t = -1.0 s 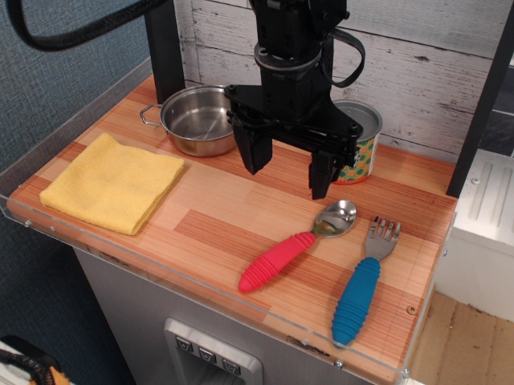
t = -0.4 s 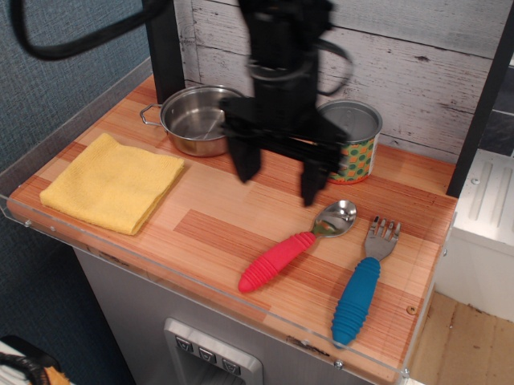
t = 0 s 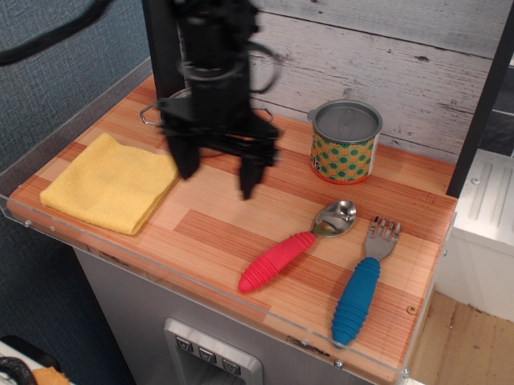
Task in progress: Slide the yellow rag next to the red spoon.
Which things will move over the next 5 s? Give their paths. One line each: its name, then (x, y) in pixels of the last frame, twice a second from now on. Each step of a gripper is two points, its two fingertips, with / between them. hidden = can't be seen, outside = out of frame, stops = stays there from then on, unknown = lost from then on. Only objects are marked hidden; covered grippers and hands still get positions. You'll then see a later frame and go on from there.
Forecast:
yellow rag: (113, 184) (113, 184) (113, 184) (115, 183) (117, 183) (135, 188) (158, 195) (190, 207) (209, 218) (212, 221) (215, 225)
black robot gripper: (186, 178)/(246, 200) (133, 177)/(180, 193) (91, 170)/(120, 177) (98, 182)/(110, 185) (106, 188)/(115, 191) (124, 192)/(133, 195) (147, 199)/(156, 201) (178, 208)/(187, 211) (197, 217)/(206, 221) (190, 213)/(212, 221) (182, 209)/(217, 222)

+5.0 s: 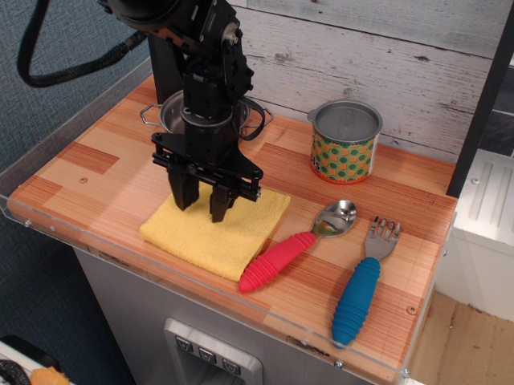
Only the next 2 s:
black robot gripper: (182, 209)/(217, 222) (171, 186)/(217, 202) (159, 164)/(217, 182) (135, 133)/(197, 149) (62, 114)/(128, 122)

